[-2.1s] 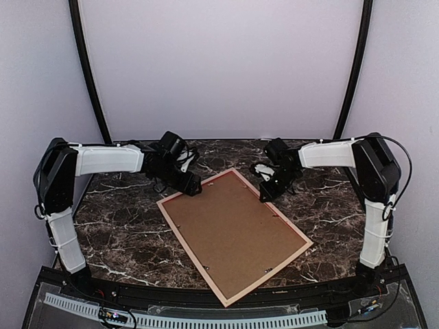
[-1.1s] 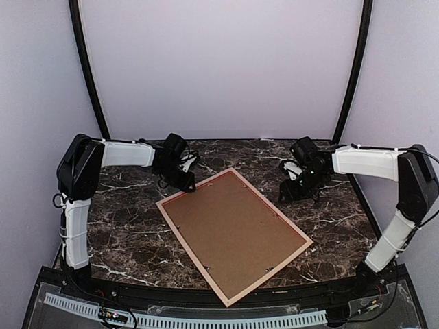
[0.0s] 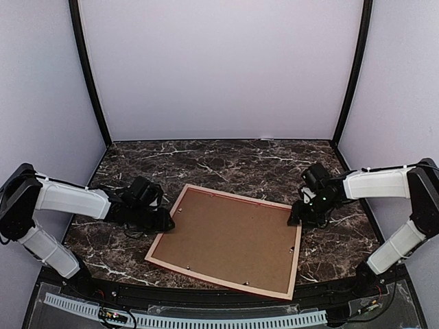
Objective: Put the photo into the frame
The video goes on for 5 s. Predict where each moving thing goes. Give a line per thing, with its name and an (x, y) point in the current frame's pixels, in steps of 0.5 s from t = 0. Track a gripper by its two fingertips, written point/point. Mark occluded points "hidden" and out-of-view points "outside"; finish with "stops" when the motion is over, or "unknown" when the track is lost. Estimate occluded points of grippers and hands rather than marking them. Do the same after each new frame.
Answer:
robot's left gripper: (164, 227)/(175, 226) (159, 235)/(182, 234) (158, 208)/(182, 209) (160, 214)/(178, 218) (164, 218)/(176, 220) (165, 219)/(173, 220) (164, 222)/(171, 223) (162, 225)/(171, 227) (158, 222)/(173, 223) (161, 216)/(171, 217) (162, 215)/(170, 215)
robot's right gripper: (288, 223)/(301, 226) (275, 203)/(289, 204) (283, 211)/(293, 211) (285, 211)/(291, 211) (285, 211)/(291, 211) (285, 211)/(291, 211) (285, 211)/(291, 211) (285, 211)/(290, 211) (284, 211)/(292, 211) (283, 214)/(296, 214) (284, 218)/(298, 218)

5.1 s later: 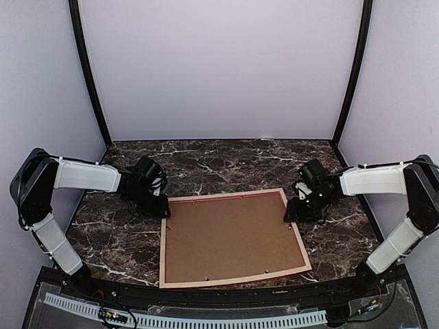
robot's right gripper: (284, 220)/(298, 220) (287, 224)/(295, 224) (289, 224)/(294, 224) (288, 223)/(293, 224) (285, 226)/(295, 227) (291, 227)/(299, 228) (292, 228)/(299, 228) (289, 232)/(298, 232) (290, 232)/(298, 232) (292, 231)/(300, 231) (292, 226)/(299, 225)

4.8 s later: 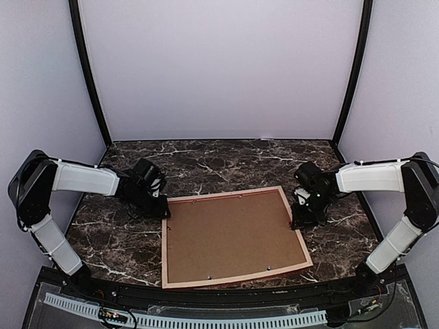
robot's right gripper: (293, 227)/(300, 227) (289, 222)/(297, 221) (286, 219)/(297, 218) (283, 213)/(297, 214) (289, 213)/(302, 214) (290, 216)/(302, 216) (287, 219)/(300, 218) (286, 221)/(300, 220) (289, 223)/(300, 223) stops

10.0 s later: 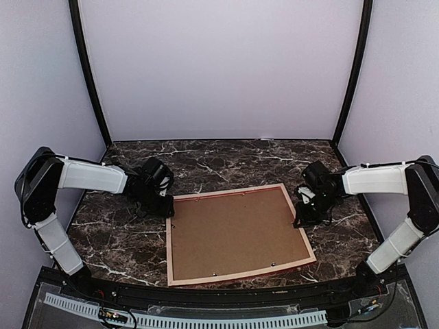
red picture frame with photo: (236, 233) (236, 230) (236, 230) (235, 228) (230, 217) (228, 211) (226, 213) (223, 211) (221, 203) (221, 184) (203, 173)
robot's left gripper: (166, 213)/(174, 215) (164, 212)/(173, 214) (153, 205)/(175, 208) (157, 191)/(180, 195) (206, 217)/(225, 237) (226, 229)/(236, 258) (216, 226)/(223, 253) (213, 231)/(217, 249) (214, 222)/(216, 232) (215, 189)/(218, 199) (197, 138)/(202, 144)
robot's right gripper: (295, 225)/(300, 225) (289, 216)/(300, 217) (294, 221)/(309, 223) (299, 229)/(305, 230) (291, 220)/(295, 220) (290, 217)/(294, 218) (290, 218)/(294, 219) (285, 215)/(292, 216) (285, 178)/(295, 181) (290, 145)/(301, 148) (299, 121)/(314, 123)

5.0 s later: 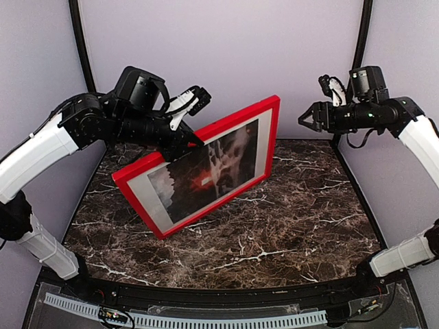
red picture frame with photo: (203, 173) (205, 185) (213, 187) (216, 187) (217, 186) (217, 186) (219, 186) (226, 182) (236, 175) (231, 176) (228, 185)
robot's left gripper: (197, 138)/(202, 144) (198, 146)/(201, 151) (207, 148)/(209, 154) (210, 150)/(210, 156) (211, 152)/(210, 157) (211, 151)/(211, 157) (212, 147)/(211, 158) (191, 112)/(202, 140) (145, 105)/(169, 122) (148, 135)/(174, 147) (154, 147)/(178, 158)
robot's right gripper: (299, 121)/(314, 123) (290, 127)/(305, 126) (268, 131)/(280, 119) (251, 157)/(261, 141) (251, 157)/(256, 146) (248, 160)/(254, 148) (248, 161)/(251, 153) (250, 157)/(252, 153) (260, 140)/(264, 139) (260, 150)/(263, 152) (264, 182)/(269, 188)

